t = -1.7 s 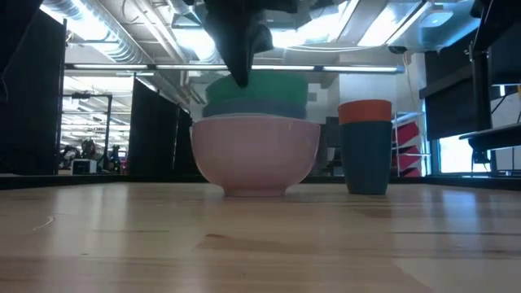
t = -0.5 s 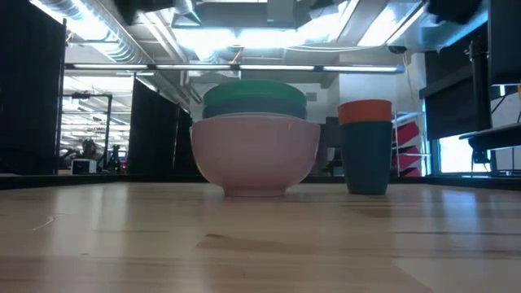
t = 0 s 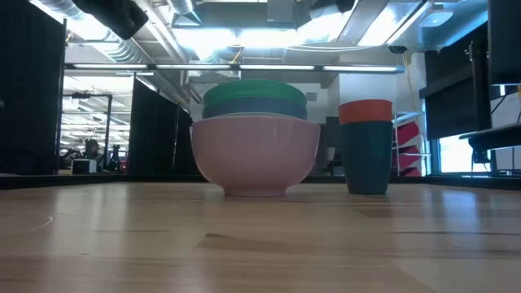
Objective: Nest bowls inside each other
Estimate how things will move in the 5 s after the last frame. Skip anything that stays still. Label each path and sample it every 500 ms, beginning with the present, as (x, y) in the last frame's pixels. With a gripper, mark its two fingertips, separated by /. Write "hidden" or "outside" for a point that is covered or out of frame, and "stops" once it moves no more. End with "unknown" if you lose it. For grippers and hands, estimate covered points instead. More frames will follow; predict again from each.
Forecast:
robot's left gripper: (134, 34)/(134, 34) (135, 30)/(135, 30) (138, 40)/(138, 40) (149, 38)/(149, 38) (150, 33)/(150, 33) (151, 32)/(151, 32) (151, 32)/(151, 32) (151, 32)/(151, 32) (151, 31)/(151, 31) (151, 30)/(151, 30) (153, 24)/(153, 24)
robot's right gripper: outside (351, 4)/(351, 4) (402, 33)/(402, 33) (398, 39)/(398, 39) (392, 64)/(392, 64) (395, 74)/(395, 74) (397, 104)/(397, 104) (399, 109)/(399, 109) (399, 110)/(399, 110) (411, 62)/(411, 62) (412, 65)/(412, 65)

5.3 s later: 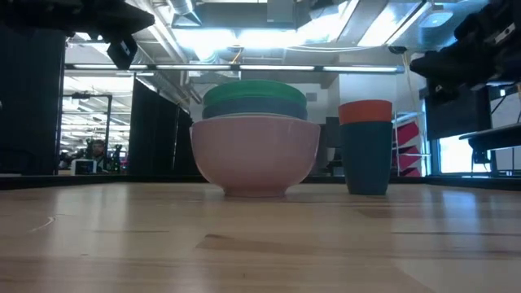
robot's left gripper: (154, 21)/(154, 21) (144, 14)/(144, 14) (126, 18)/(126, 18) (137, 53)/(137, 53) (115, 51)/(115, 51) (126, 63)/(126, 63) (131, 68)/(131, 68) stops

